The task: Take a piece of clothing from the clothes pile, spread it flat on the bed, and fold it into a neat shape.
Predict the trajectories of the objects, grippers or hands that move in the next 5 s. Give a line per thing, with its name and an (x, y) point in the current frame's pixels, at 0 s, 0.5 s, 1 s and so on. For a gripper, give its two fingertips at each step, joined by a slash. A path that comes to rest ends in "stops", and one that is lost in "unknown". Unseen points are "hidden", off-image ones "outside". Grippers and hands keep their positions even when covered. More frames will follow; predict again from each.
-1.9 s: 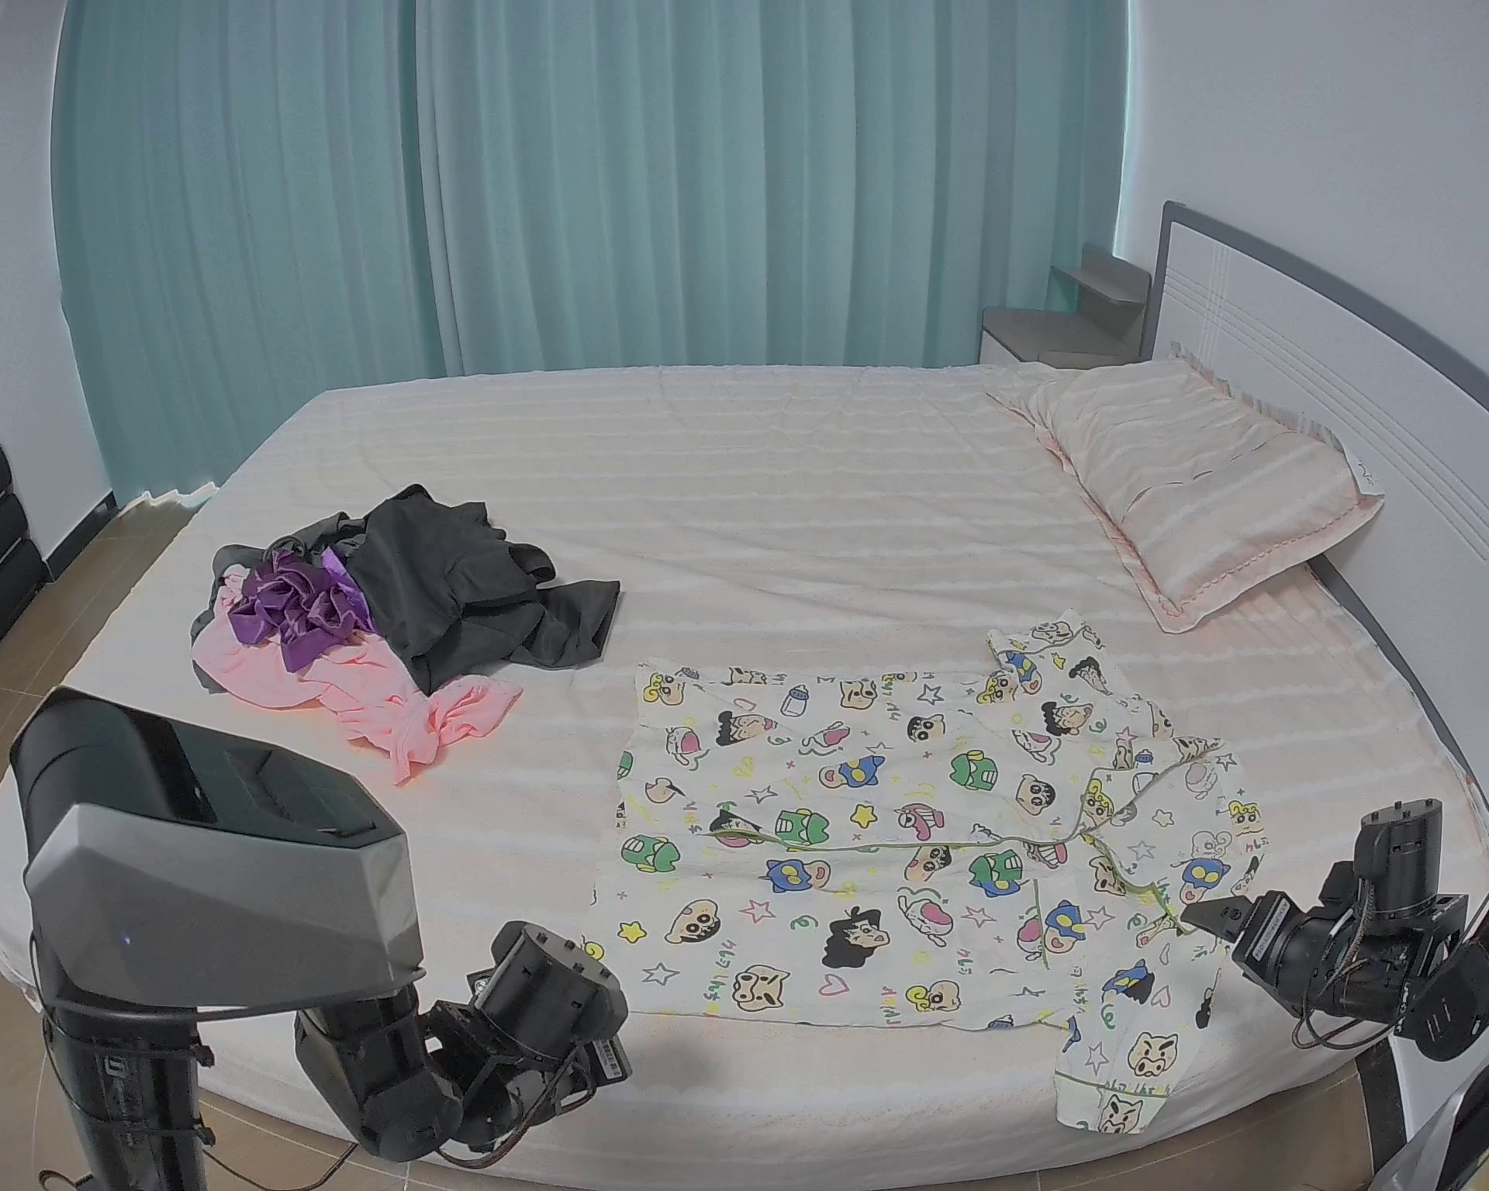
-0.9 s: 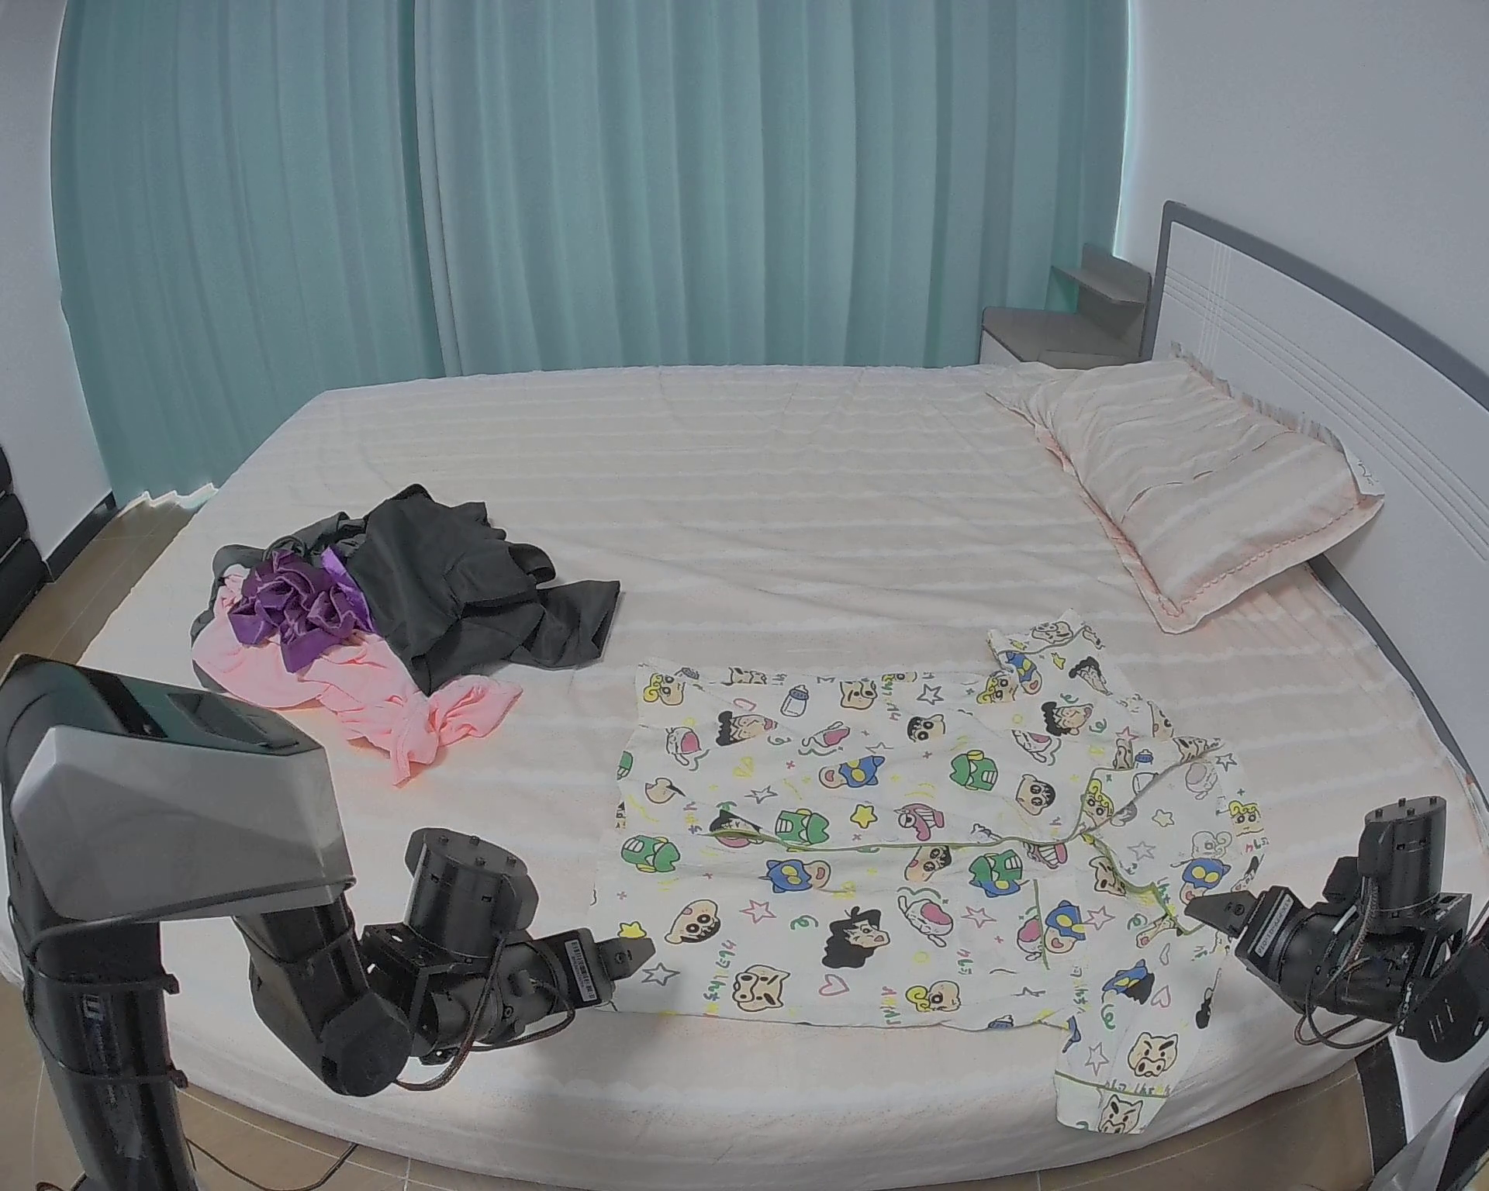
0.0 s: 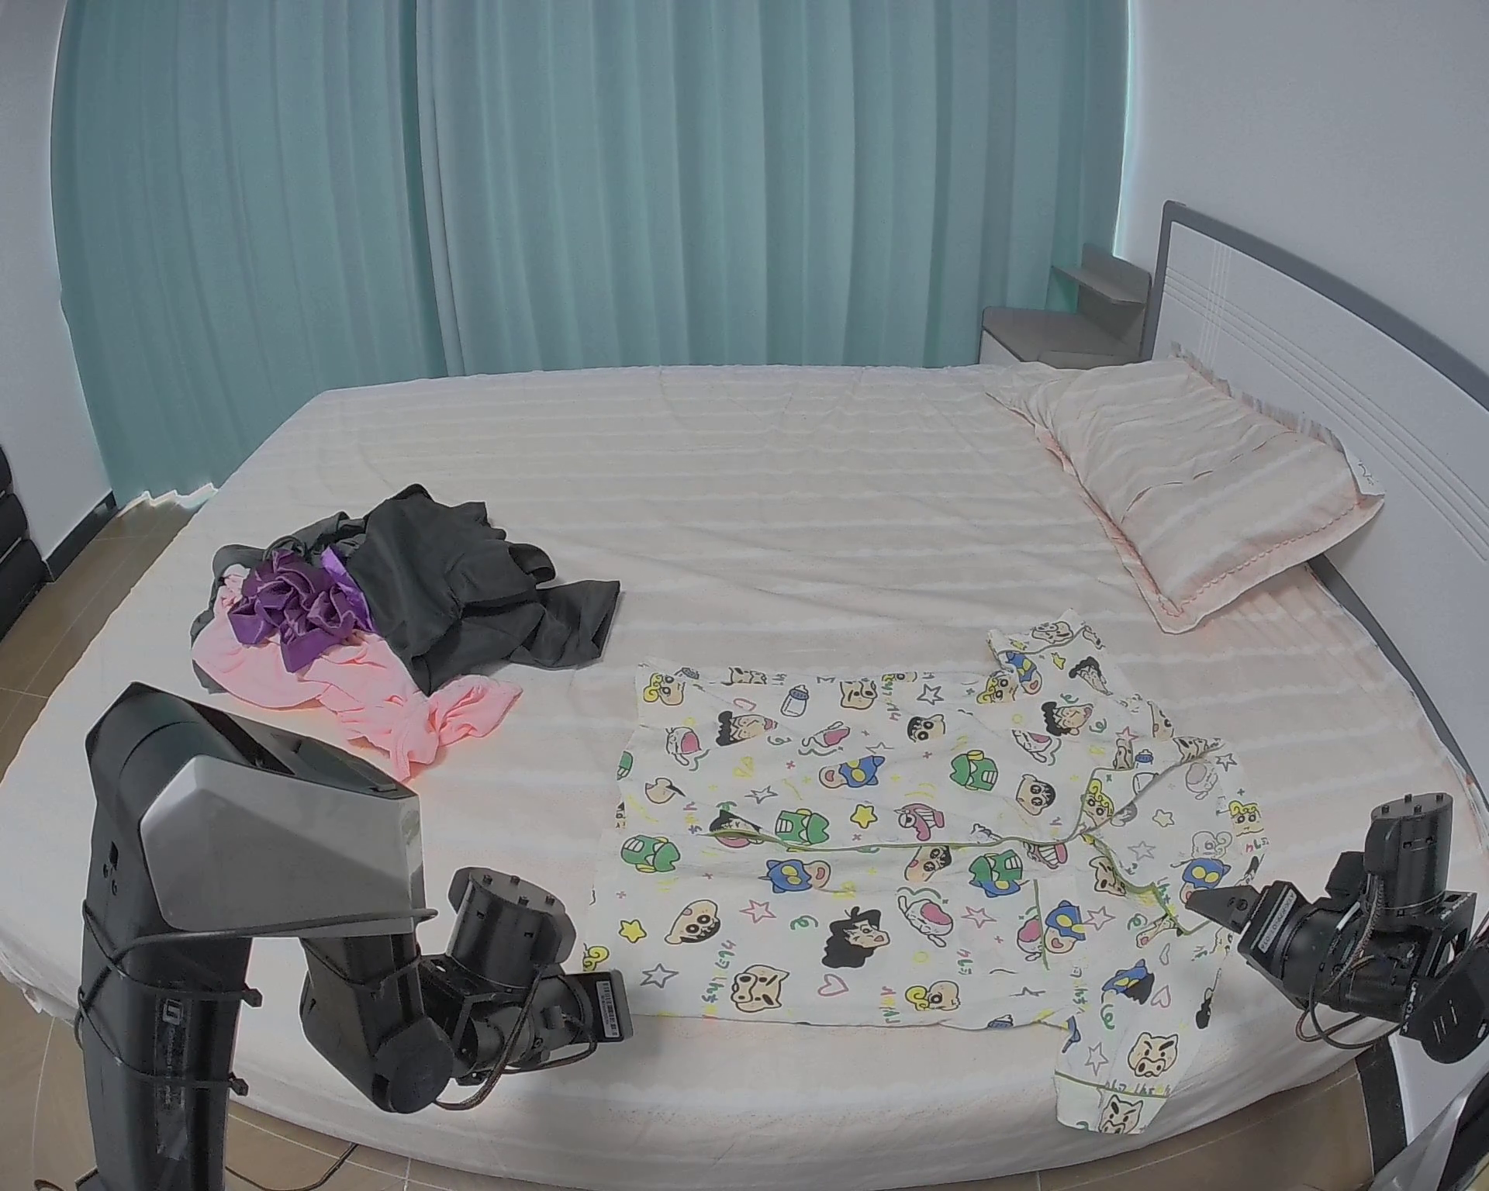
white cartoon-print pajama shirt: (931, 854) (919, 865) (914, 872) (914, 875) (917, 886) (909, 902) (873, 912) (867, 942) stops
robot's left gripper: (606, 991)/(616, 991) (578, 1037)/(583, 1037) (545, 1062)/(604, 1064) (513, 1011)/(612, 975) (508, 985)/(593, 923) (521, 994)/(605, 930) (519, 984)/(602, 918) (522, 990)/(605, 925) stops
robot's right gripper: (1193, 901)/(1252, 956) (1192, 901)/(1251, 957) (1192, 902)/(1251, 958) (1205, 855)/(1263, 912) (1190, 762)/(1251, 817) (1166, 729)/(1227, 780) (1129, 713)/(1190, 762) (1104, 717)/(1165, 763) (1079, 699)/(1142, 738) (1076, 705)/(1137, 739) (1065, 721)/(1123, 752)

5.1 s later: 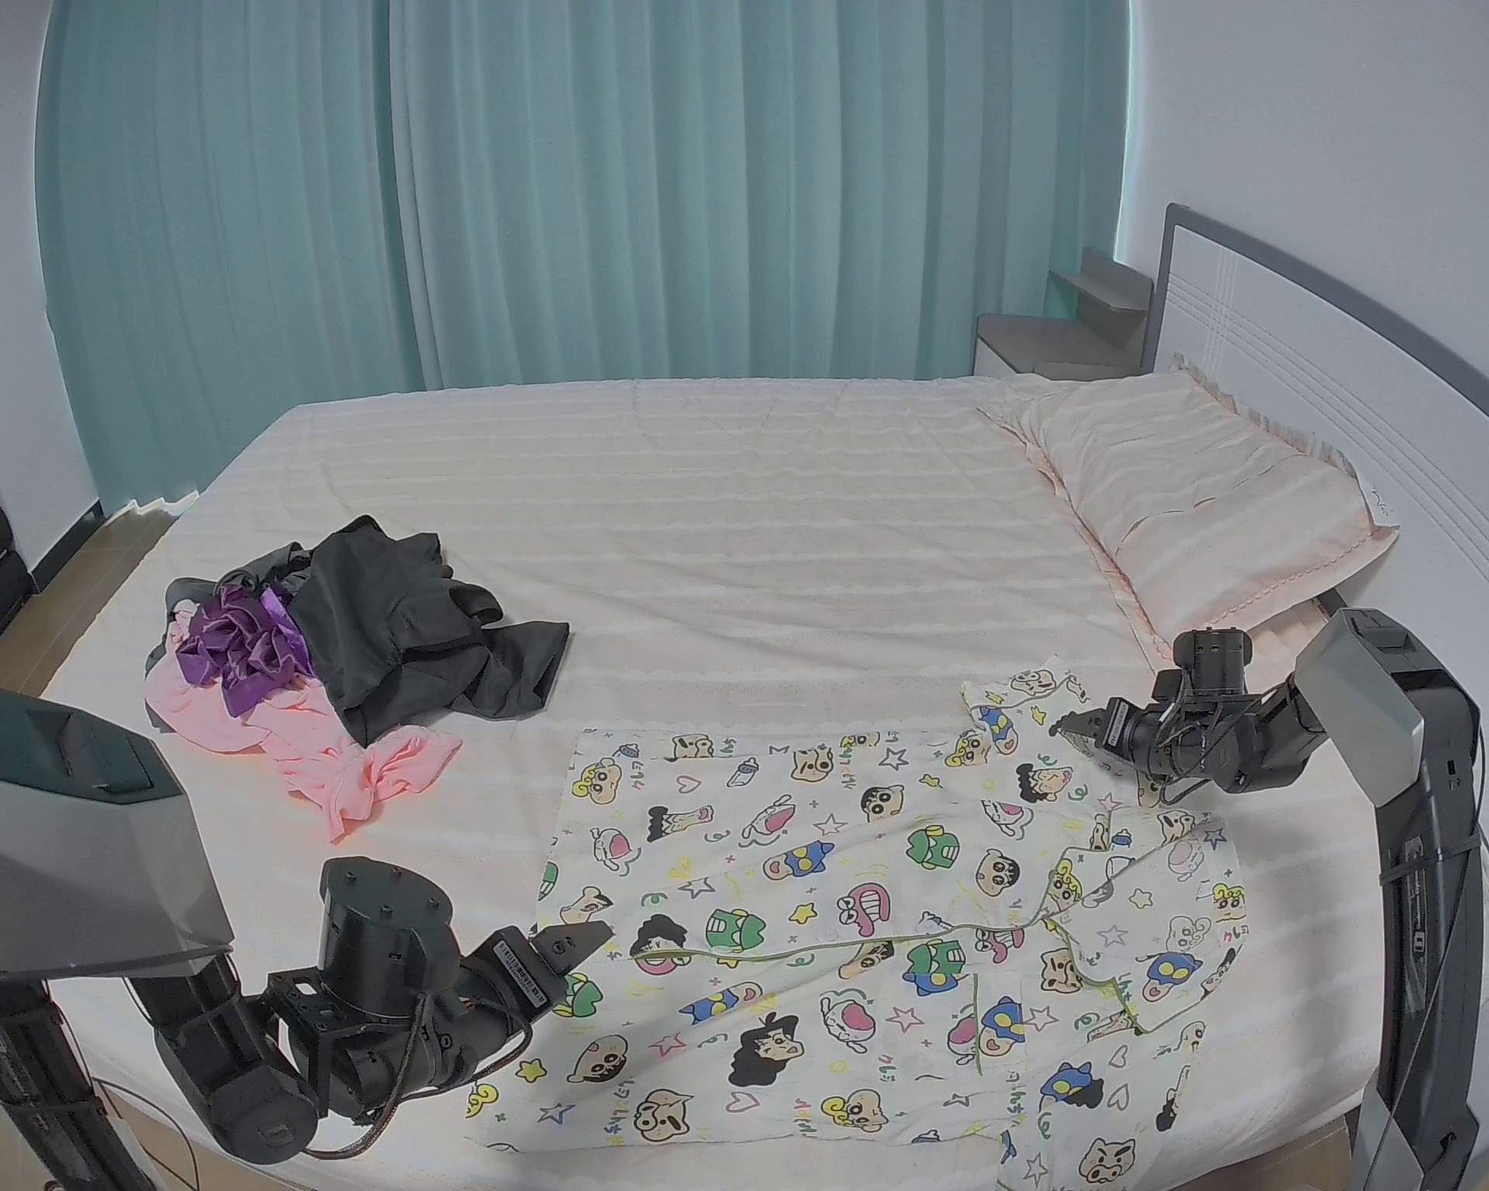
robot's left gripper: (522, 998)/(604, 931) (522, 997)/(603, 931) (522, 996)/(603, 929) (480, 887)/(555, 815) (489, 753)/(560, 680) (514, 761)/(580, 699) (553, 778)/(620, 721) (572, 776)/(625, 733) (572, 724)/(574, 721) (550, 678)/(553, 675) (549, 681)/(552, 679)
robot's right gripper: (1069, 725)/(1115, 750) (1113, 707)/(1114, 709) (1130, 676)/(1132, 678) (1107, 680)/(1154, 720) (1102, 685)/(1154, 728) (1099, 688)/(1151, 732) (1098, 685)/(1151, 729) (1096, 683)/(1149, 727) (1087, 684)/(1141, 726) (1069, 678)/(1123, 719) (1052, 706)/(1098, 732)

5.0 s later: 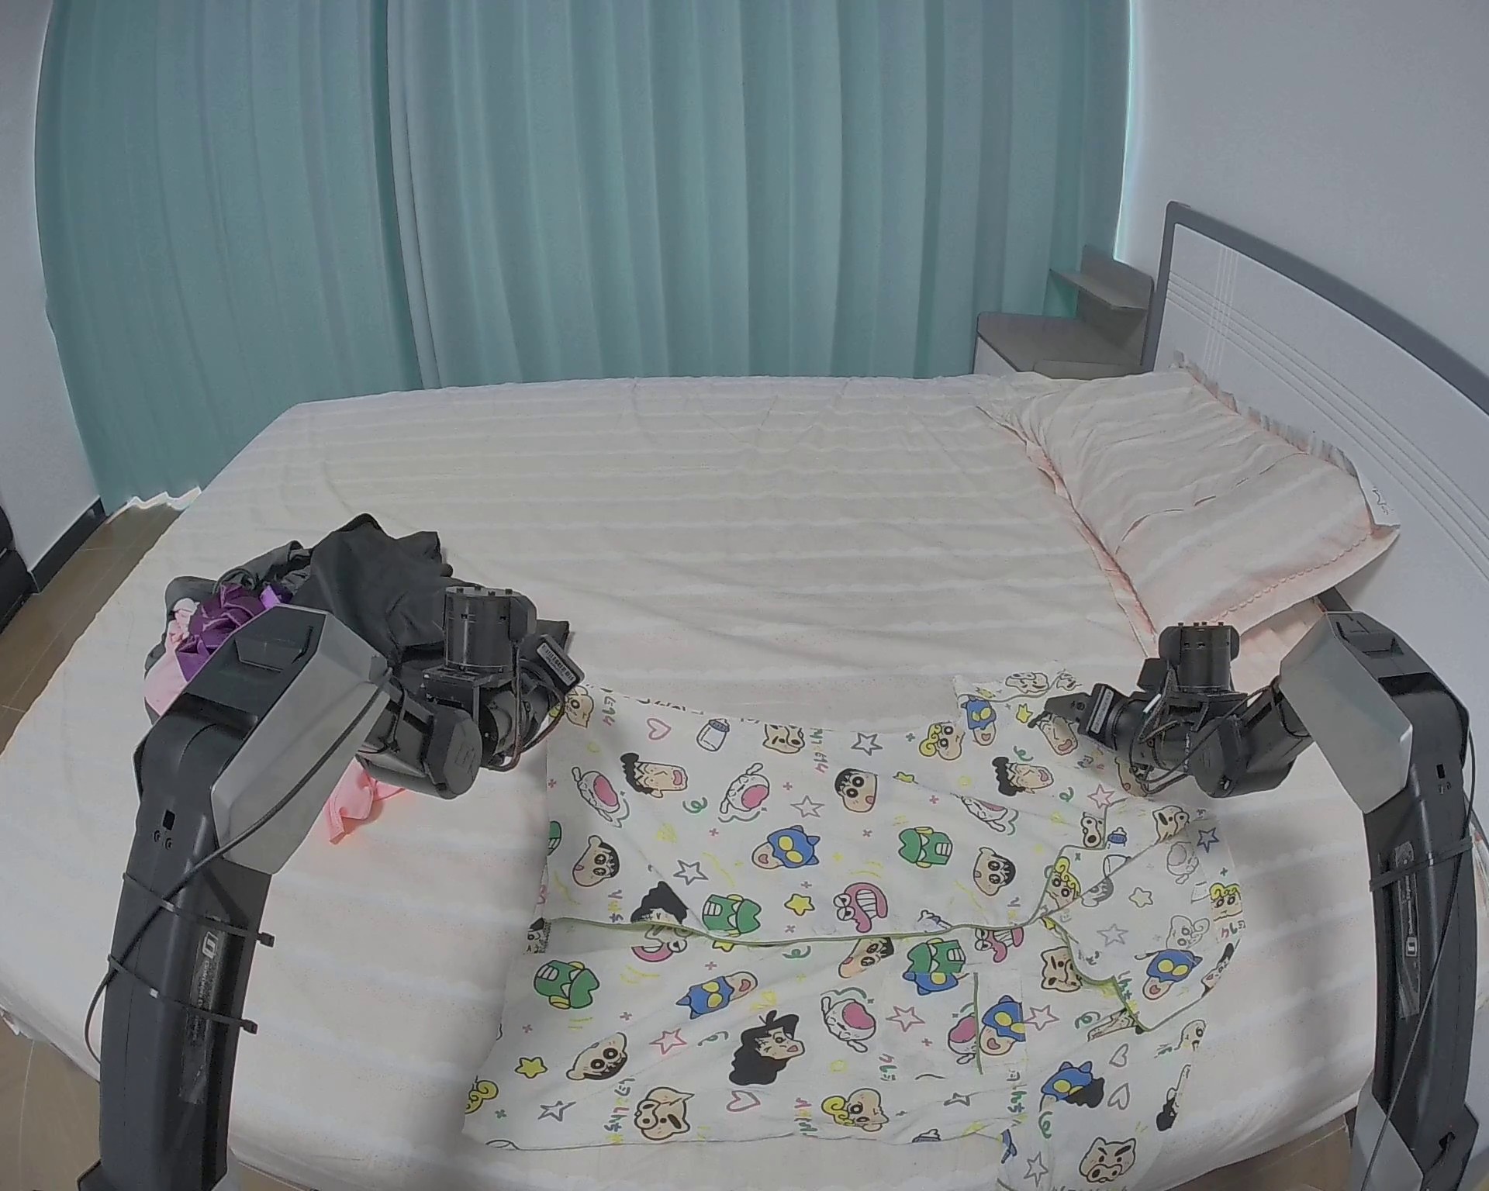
white cartoon-print pajama shirt: (861, 930) (863, 921) (862, 928) (861, 934) (861, 934) (861, 933) (861, 934) (861, 935) (859, 914) (856, 879) (854, 865)
robot's left gripper: (549, 681)/(552, 679) (543, 680)/(546, 678) (542, 683)/(545, 681) (546, 691)/(549, 689) (545, 698)/(548, 695) (544, 699)/(546, 696) (524, 721)/(564, 684) (477, 738)/(542, 672) (434, 811)/(506, 738) (438, 911)/(521, 846) (485, 887)/(565, 816)
robot's right gripper: (1052, 706)/(1098, 732) (1105, 674)/(1107, 675) (1115, 664)/(1118, 666) (1048, 680)/(1107, 714) (1079, 689)/(1082, 691) (1097, 662)/(1100, 663) (1074, 652)/(1129, 686) (1107, 658)/(1167, 700) (1169, 706)/(1233, 755) (1197, 790)/(1260, 837) (1181, 804)/(1245, 848)

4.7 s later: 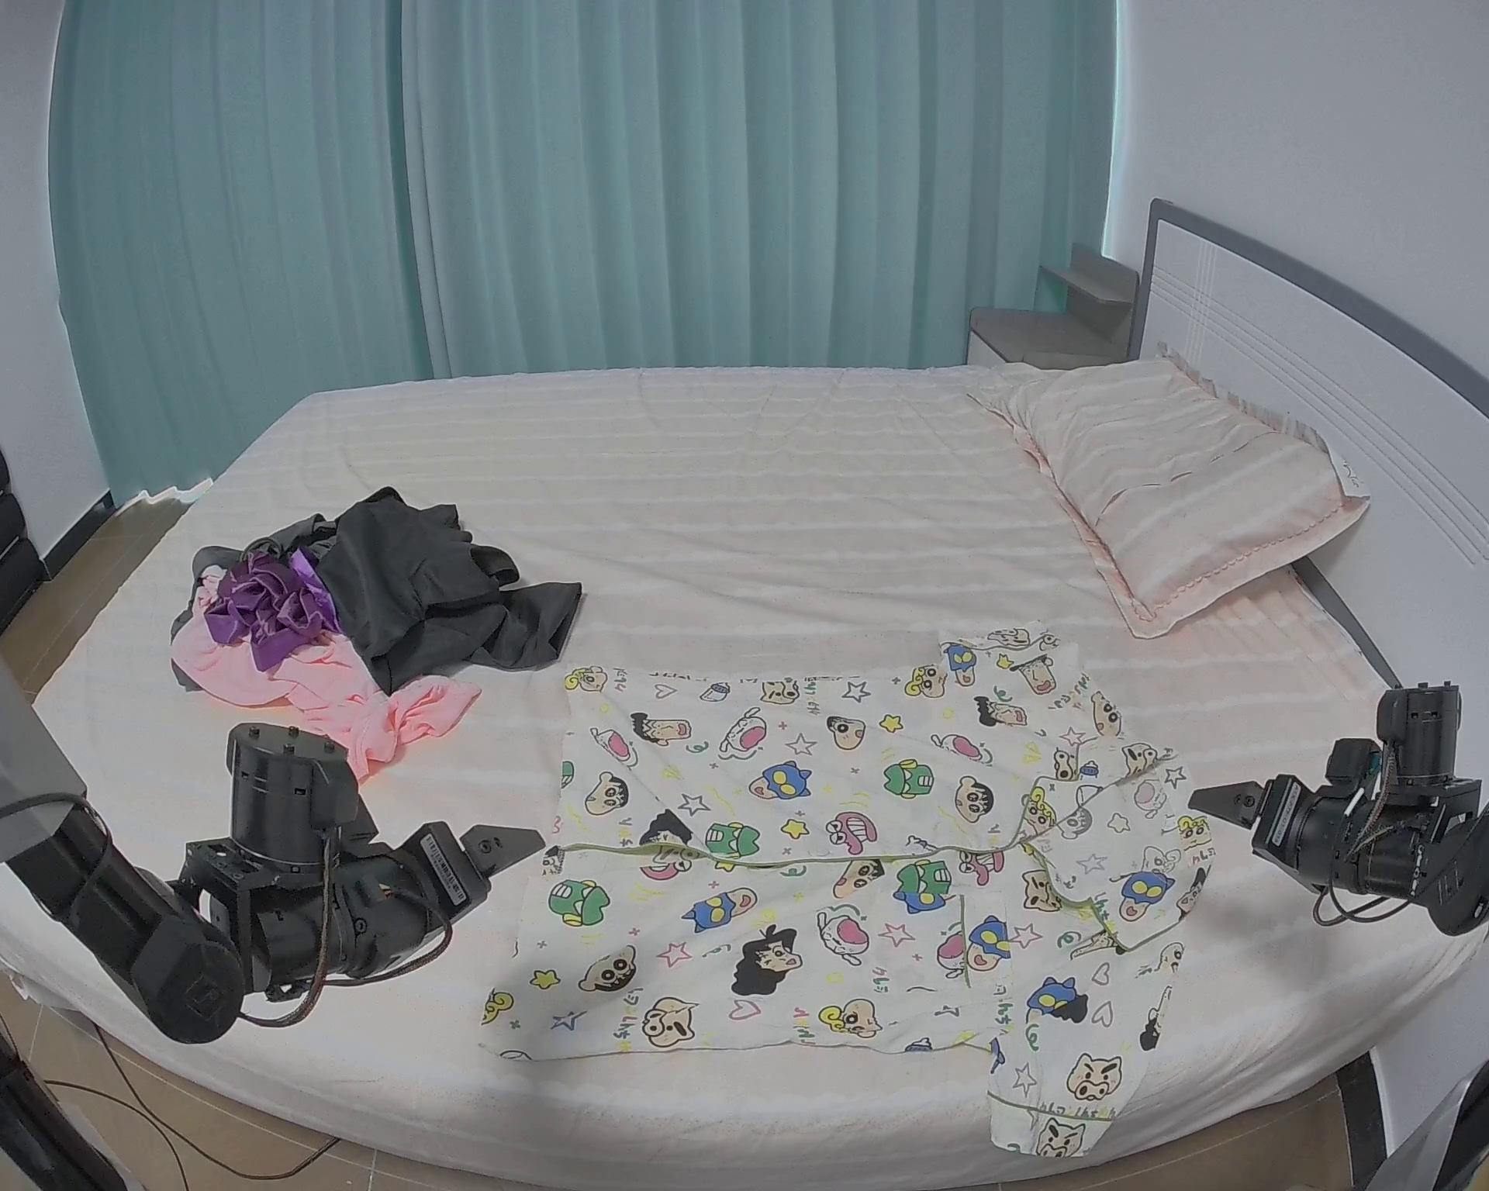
white cartoon-print pajama shirt: (854, 865) (854, 865) (854, 865) (854, 865) (854, 865) (854, 865) (854, 865) (854, 865) (857, 840) (870, 830) (901, 848)
robot's left gripper: (451, 909)/(536, 844) (505, 892)/(586, 824) (512, 849)/(592, 794) (525, 864)/(603, 812) (535, 872)/(614, 826) (536, 829)/(538, 827) (511, 824)/(514, 822) (466, 869)/(538, 812) (474, 873)/(542, 810) (472, 869)/(539, 805) (507, 876)/(580, 816)
robot's right gripper: (1194, 801)/(1257, 847) (1176, 806)/(1240, 850) (1158, 820)/(1224, 863) (1158, 819)/(1224, 862) (1158, 817)/(1223, 860) (1159, 827)/(1225, 869) (1159, 831)/(1224, 873) (1161, 831)/(1225, 872) (1154, 838)/(1221, 878) stops

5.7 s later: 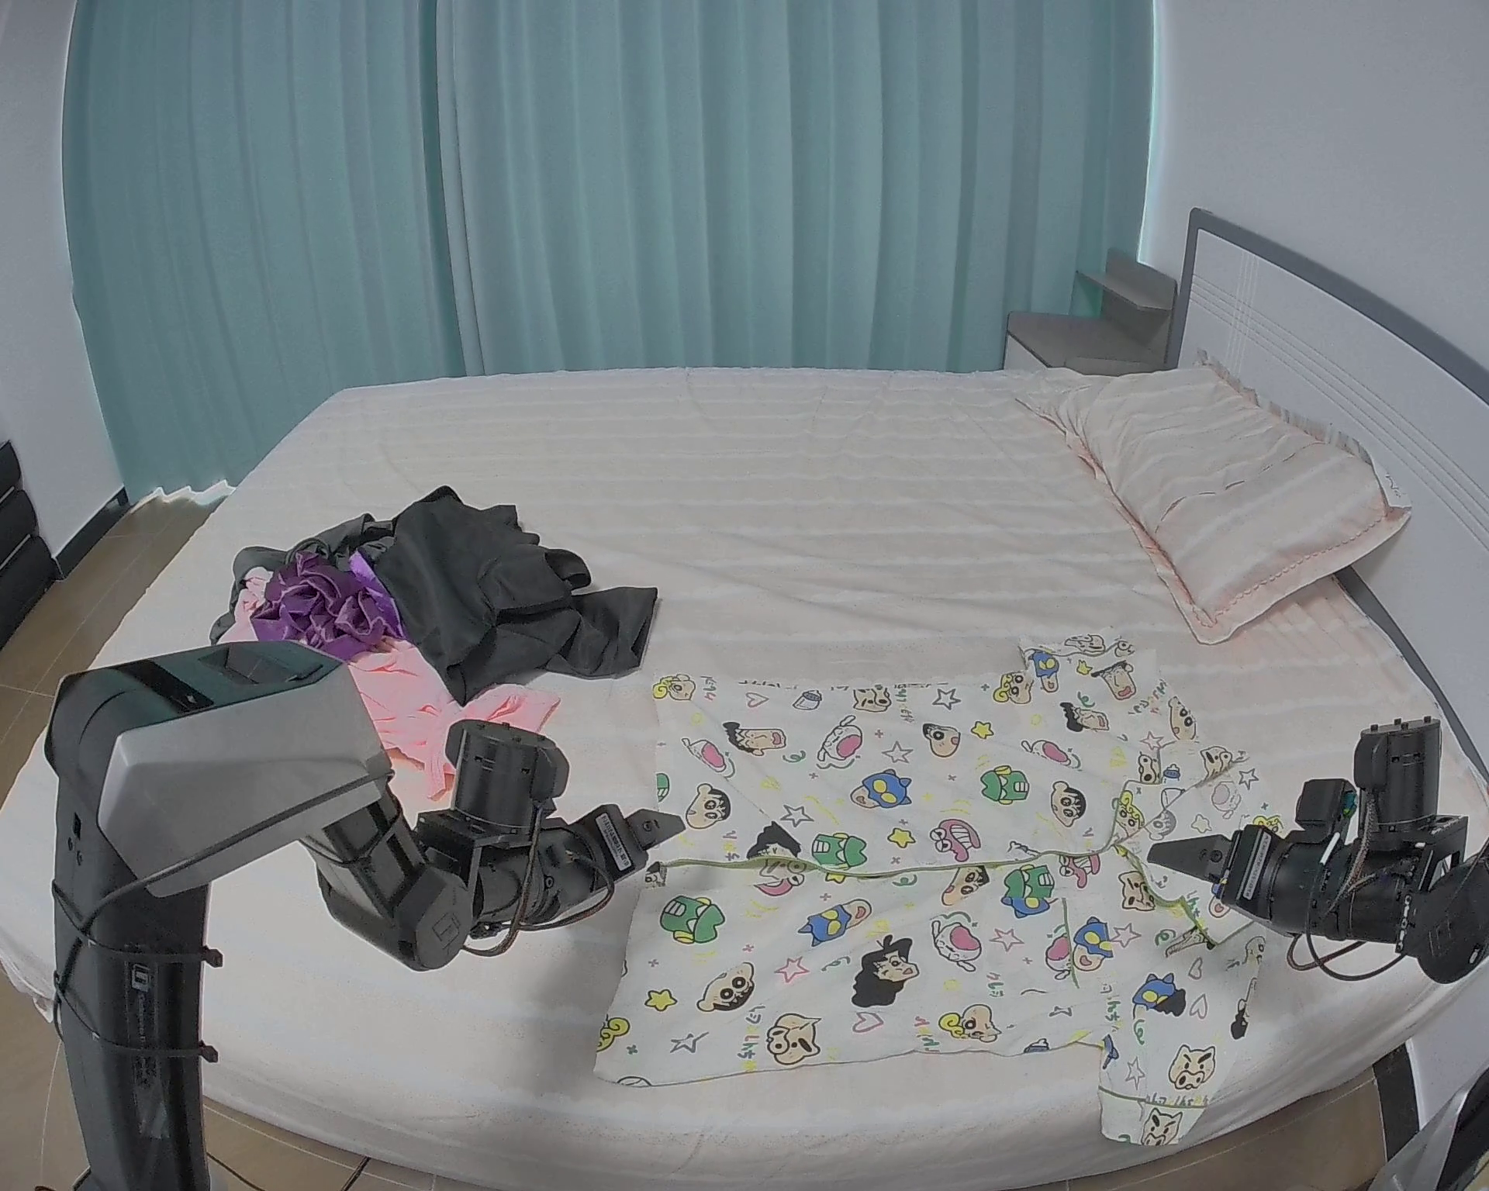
white cartoon-print pajama shirt: (945, 872) (945, 875) (945, 875) (945, 875) (942, 873) (939, 871) (938, 870) (938, 870) (938, 870) (938, 859) (940, 841)
robot's left gripper: (594, 874)/(678, 826) (638, 894)/(727, 859) (634, 907)/(727, 884) (675, 895)/(680, 894) (640, 866)/(645, 865) (635, 858)/(639, 857) (635, 850)/(639, 849) (621, 854)/(625, 852) (570, 871)/(649, 835) (515, 933)/(598, 887) (547, 1006)/(635, 959)
robot's right gripper: (1153, 854)/(1220, 891) (1154, 862)/(1221, 900) (1154, 862)/(1220, 900) (1155, 862)/(1221, 900) (1155, 861)/(1221, 899) (1155, 862)/(1221, 900) (1156, 862)/(1222, 900) (1156, 862)/(1222, 900) (1157, 871)/(1223, 909) (1162, 883)/(1228, 919) (1166, 913)/(1231, 947)

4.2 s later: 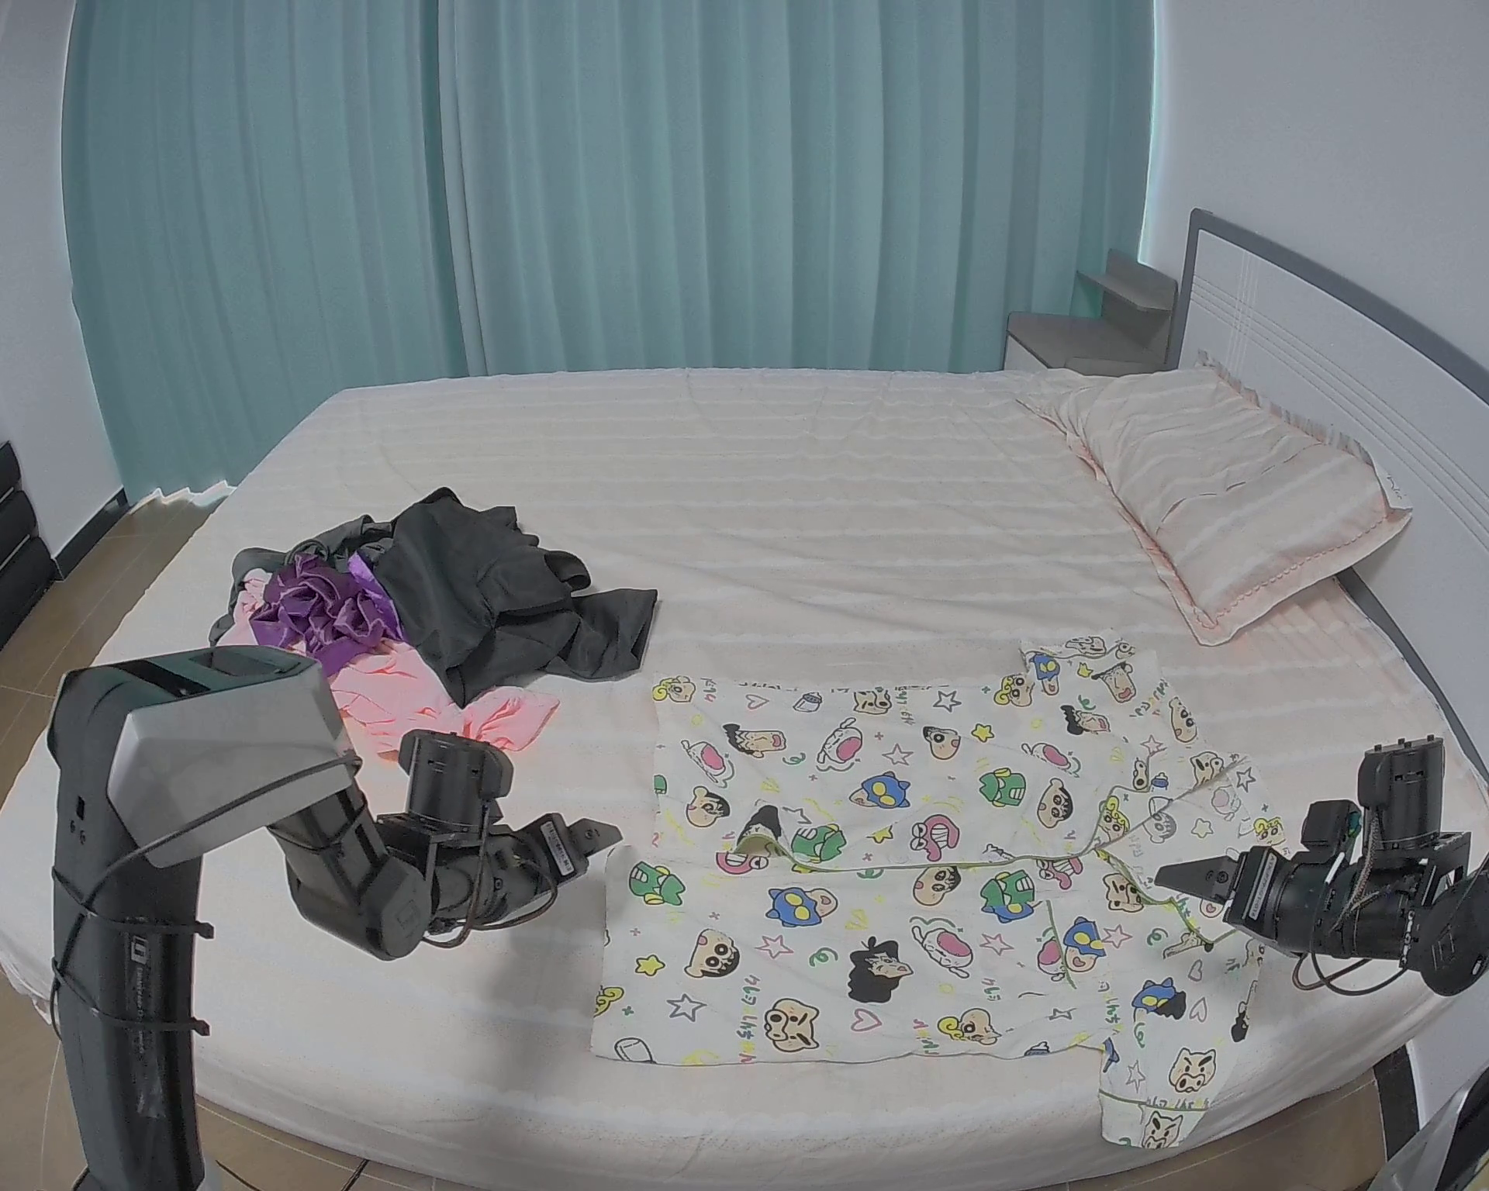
white cartoon-print pajama shirt: (938, 870) (939, 852) (940, 837) (940, 834) (938, 823) (930, 798) (908, 799) (903, 802) (903, 802) (905, 798) (914, 790)
robot's left gripper: (537, 880)/(617, 835) (537, 977)/(622, 928) (538, 1005)/(629, 960) (574, 1005)/(670, 958) (571, 1027)/(669, 980) (589, 1013)/(682, 959) (592, 1007)/(685, 954) (580, 972)/(674, 926) (594, 955)/(673, 920) (612, 914)/(616, 912) (594, 855)/(597, 852)
robot's right gripper: (1160, 876)/(1227, 914) (1165, 892)/(1230, 927) (1166, 917)/(1231, 950) (1165, 926)/(1230, 959) (1166, 926)/(1230, 958) (1166, 924)/(1231, 956) (1165, 923)/(1230, 955) (1162, 923)/(1228, 955) (1163, 919)/(1227, 952) (1167, 910)/(1229, 943) (1148, 905)/(1212, 933)

